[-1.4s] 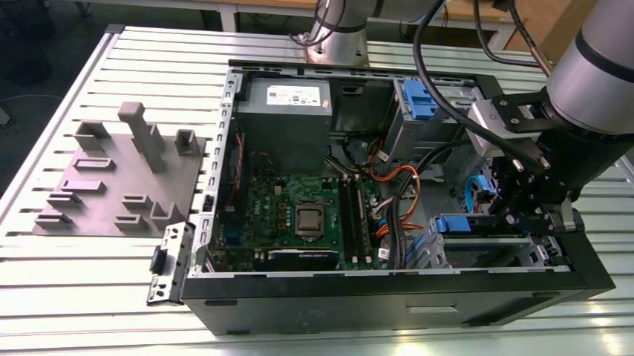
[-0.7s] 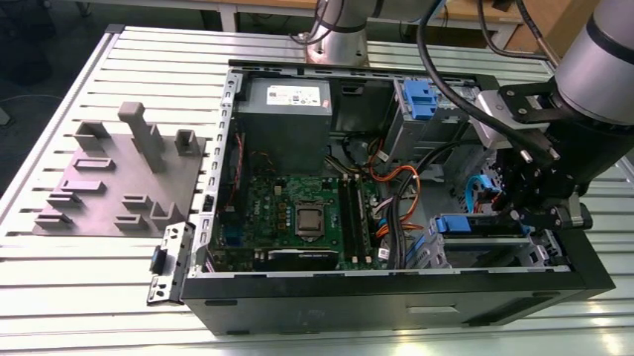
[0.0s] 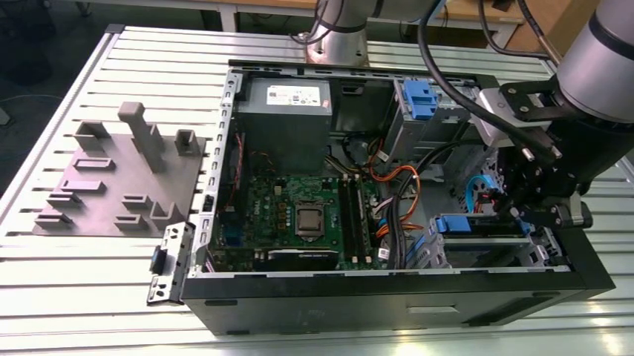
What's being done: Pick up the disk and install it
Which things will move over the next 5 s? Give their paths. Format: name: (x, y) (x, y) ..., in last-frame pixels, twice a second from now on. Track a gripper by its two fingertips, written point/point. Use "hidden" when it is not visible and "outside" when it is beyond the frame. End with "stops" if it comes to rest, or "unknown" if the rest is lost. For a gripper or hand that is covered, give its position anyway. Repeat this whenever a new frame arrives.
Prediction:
gripper: (504, 209)/(508, 218) (506, 213)/(506, 214) (506, 213)/(506, 214) (506, 213)/(506, 214) (505, 213)/(506, 214) (500, 213)/(500, 213) (505, 206)/(505, 207) (506, 200)/(506, 200) (502, 197)/(502, 197) (504, 191)/(504, 192) (500, 187)/(501, 187)

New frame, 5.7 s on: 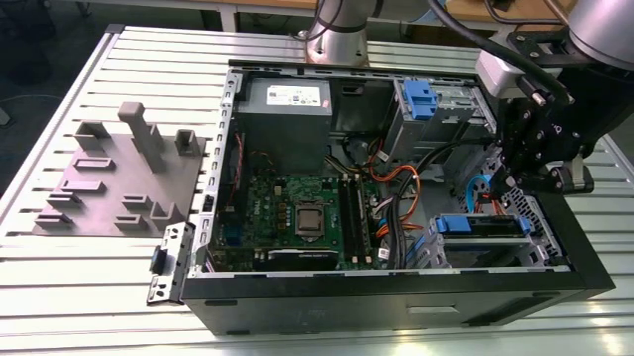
gripper: (500, 187)/(500, 188) (497, 183)/(502, 193) (495, 181)/(503, 196) (495, 182)/(503, 198) (495, 184)/(502, 199) (492, 184)/(499, 199) (494, 189)/(497, 194) (493, 189)/(495, 194) (491, 193)/(493, 198) (489, 198)/(491, 203) (488, 198)/(490, 202)

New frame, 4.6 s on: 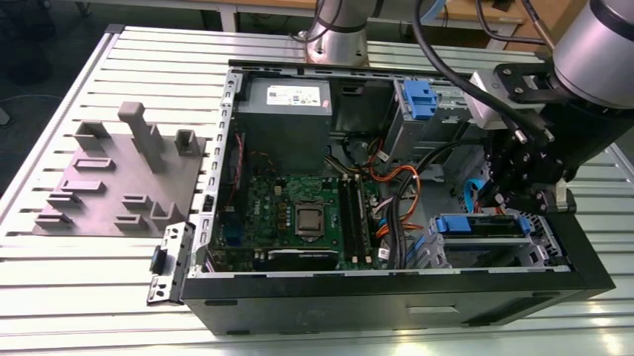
gripper: (488, 198)/(490, 202) (488, 198)/(490, 202) (488, 198)/(490, 202) (488, 198)/(490, 202) (488, 198)/(490, 202) (489, 200)/(491, 205) (489, 204)/(491, 209) (490, 207)/(492, 212) stops

